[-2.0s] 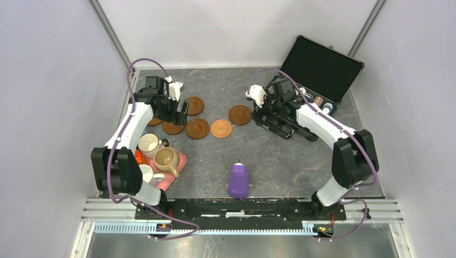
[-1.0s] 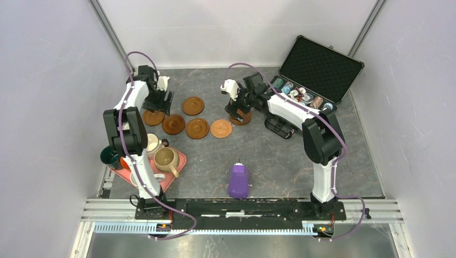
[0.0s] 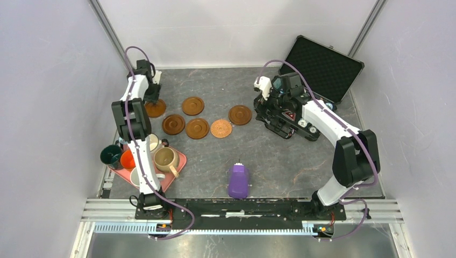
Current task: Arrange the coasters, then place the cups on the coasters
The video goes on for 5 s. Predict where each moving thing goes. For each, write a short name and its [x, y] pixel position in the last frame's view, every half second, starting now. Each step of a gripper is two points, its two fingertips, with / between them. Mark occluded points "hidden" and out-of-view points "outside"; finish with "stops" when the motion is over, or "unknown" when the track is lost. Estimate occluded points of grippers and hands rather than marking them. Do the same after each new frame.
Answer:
brown wooden coaster: [155, 108] [155, 102] [155, 98] hidden hidden hidden [155, 98] stops
brown wooden coaster: [174, 124] [174, 124] [174, 124] [174, 124] [174, 124] [180, 120] [192, 111] [178, 113] stops
brown wooden coaster: [192, 105] [192, 105] [192, 105] [192, 105] [192, 105] [195, 104] [205, 94] [205, 94] [205, 94] [205, 94] hidden
robot's left gripper: [145, 103]/[154, 105] [145, 95]/[154, 97] [147, 91]/[162, 95] [155, 117]/[169, 121] [159, 121]/[170, 125] [176, 112]/[183, 116] [182, 105]/[189, 109] [162, 110]/[169, 112] [167, 108]/[174, 111] [167, 105]/[178, 108] [202, 108]/[211, 114]
robot's right gripper: [256, 118]/[265, 102] [259, 119]/[267, 104] [259, 118]/[268, 102] [261, 124]/[270, 107] [262, 128]/[270, 112] stops

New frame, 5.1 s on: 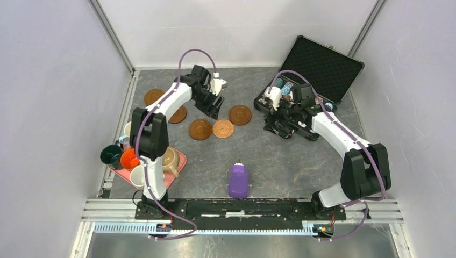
brown wooden coaster: hidden hidden [205, 94] [205, 94] [205, 94] [205, 94] [205, 94] [205, 94] [205, 94] [205, 94] [214, 105]
light woven coaster: [223, 128] [236, 136] [248, 144] [254, 148] [255, 148] [269, 151] [289, 156] [295, 159] stops
brown wooden coaster: [240, 115] [240, 115] [240, 115] [240, 115] [239, 115] [242, 119] [252, 134] [259, 150] stops
robot's left gripper: [208, 112]/[217, 118] [222, 125]/[226, 129] [253, 138]/[258, 144] [226, 103]/[236, 108] [230, 102]/[240, 108] [232, 108]/[241, 114] [247, 129]/[251, 134] [240, 117]/[248, 125] [194, 78]/[207, 81] [196, 91]/[207, 93] [201, 99]/[208, 101]
robot's right gripper: [264, 128]/[272, 112] [267, 127]/[276, 112] [272, 125]/[282, 111] [256, 137]/[260, 127] [253, 148]/[256, 140] [268, 150]/[271, 143] [291, 157]/[295, 149] [287, 157]/[293, 144] [267, 146]/[274, 133] [261, 145]/[269, 132] [264, 148]/[271, 135]

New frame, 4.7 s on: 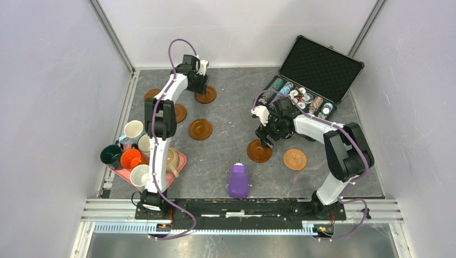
brown wooden coaster: [205, 94] [218, 110] [229, 126] [230, 135] [229, 137] stops
light woven coaster: [295, 159] [295, 159] [295, 159] [295, 159] [295, 159] [295, 159] [295, 159] [295, 159] [295, 160] [296, 165] [297, 170]
robot's left gripper: [197, 91]/[206, 94] [209, 102]/[214, 106] [224, 120]/[228, 124] [225, 127]/[229, 131] [224, 130]/[228, 134] [221, 132]/[226, 138] [217, 125]/[225, 135] [211, 121]/[222, 132] [205, 121]/[217, 132] [200, 121]/[213, 131] [198, 120]/[212, 130]
robot's right gripper: [262, 146]/[269, 133] [265, 150]/[272, 137] [267, 152]/[273, 140] [266, 152]/[271, 142] [266, 153]/[270, 143] [266, 154]/[270, 143] [271, 142]/[277, 130] [293, 157]/[299, 147] [295, 160]/[299, 151] [297, 165]/[299, 157] [298, 169]/[299, 161]

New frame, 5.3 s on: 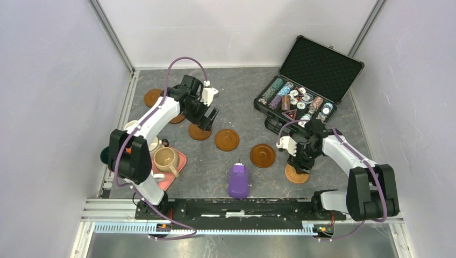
robot's left gripper: [197, 120]/[210, 130] [174, 111]/[190, 118] [129, 113]/[146, 119] [112, 127]/[126, 135] [116, 133]/[124, 140] [122, 137]/[128, 143] [126, 140]/[130, 143] [127, 140]/[129, 142] [126, 138]/[127, 140] [125, 140]/[127, 141] [122, 140]/[128, 145]
robot's right gripper: [297, 173]/[298, 163] [291, 142]/[298, 125] [279, 138]/[286, 122] [278, 137]/[285, 121] [276, 140]/[283, 125] stops

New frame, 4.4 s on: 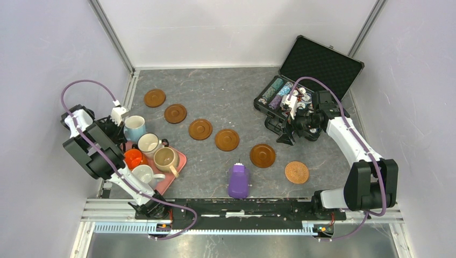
light blue mug: [135, 128] [135, 128] [135, 129] [134, 129] [132, 123] [131, 104] [143, 86] [149, 88] stops
robot's left gripper: [125, 139]/[127, 141] [122, 140]/[128, 145] [123, 138]/[129, 143] [126, 140]/[127, 141] [126, 137]/[127, 138] [122, 114]/[124, 115] [139, 92]/[141, 93] [141, 96]/[143, 97] [142, 96]/[143, 97] [142, 97]/[144, 98] [140, 94]/[146, 98]

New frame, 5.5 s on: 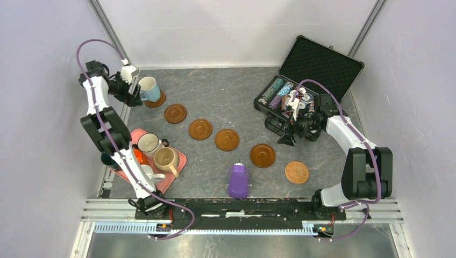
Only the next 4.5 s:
dark green mug: [113, 158] hidden hidden hidden hidden [127, 144] hidden [126, 145] stops
robot's left gripper: [130, 95]/[142, 103] [128, 113]/[141, 121] [109, 134]/[125, 138] [114, 143]/[124, 145] [125, 142]/[127, 143] [138, 137]/[140, 139] [133, 132]/[139, 142] [113, 128]/[134, 131] [113, 152]/[132, 140] [120, 157]/[134, 142]

